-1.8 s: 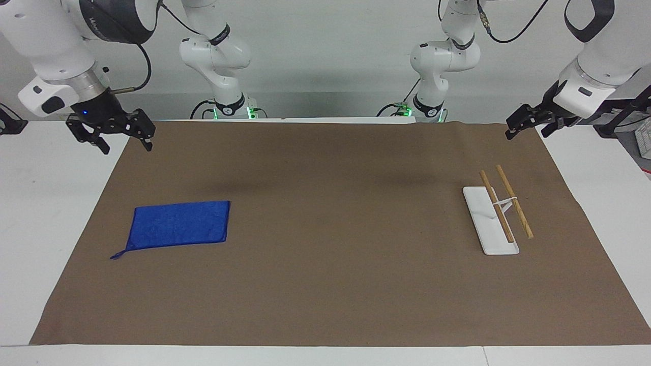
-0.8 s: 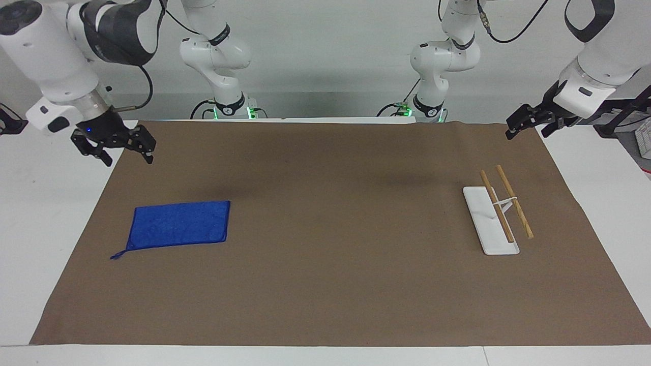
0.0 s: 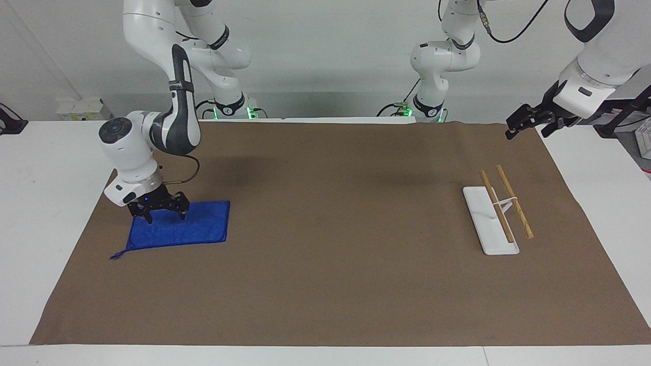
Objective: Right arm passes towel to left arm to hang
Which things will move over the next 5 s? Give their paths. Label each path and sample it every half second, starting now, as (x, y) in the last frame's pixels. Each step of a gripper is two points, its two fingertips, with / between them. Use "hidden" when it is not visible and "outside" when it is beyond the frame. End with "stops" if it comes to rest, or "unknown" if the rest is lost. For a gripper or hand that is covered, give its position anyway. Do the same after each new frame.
blue towel: (179, 225) (179, 225) (179, 225) (179, 225) (182, 222) (224, 201) (274, 180) (329, 169) (362, 167) stops
robot's left gripper: (511, 136)/(544, 134) (511, 136)/(544, 134) (511, 136)/(544, 134) (511, 136)/(544, 134) (511, 136)/(544, 134) (511, 136)/(544, 134) (511, 136)/(544, 134) (510, 136)/(539, 128) (472, 164)/(470, 141) (423, 164)/(408, 141) (391, 179)/(376, 159)
robot's right gripper: (153, 222)/(183, 219) (149, 225)/(179, 220) (151, 230)/(180, 225) (156, 231)/(177, 227) (167, 228)/(169, 228) (189, 205)/(191, 205) (271, 173)/(272, 174) (331, 165)/(332, 166) (357, 164)/(358, 165) stops

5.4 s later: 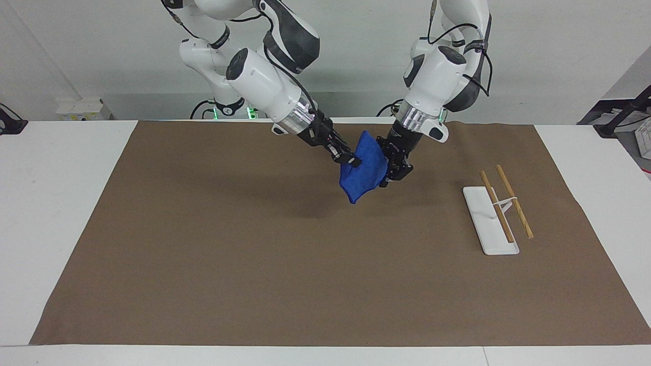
blue towel: (363, 168) (364, 169) (371, 173) (399, 195) (446, 207) (496, 209) (523, 208) (524, 208) (515, 209) (503, 215) (503, 215)
robot's left gripper: (383, 187)/(374, 176) (378, 183)/(378, 182) (379, 183)/(378, 182) (402, 191)/(402, 191) (453, 204)/(453, 203) (513, 205)/(512, 204) (561, 203)/(561, 203) (553, 200)/(552, 200) (547, 195)/(545, 193) (577, 194)/(560, 179) (554, 164)/(561, 148)
robot's right gripper: (358, 163)/(358, 164) (358, 162)/(359, 164) (356, 156)/(360, 165) (303, 164)/(327, 173) (199, 176)/(232, 174) (130, 157)/(166, 156) (117, 152)/(155, 151) stops

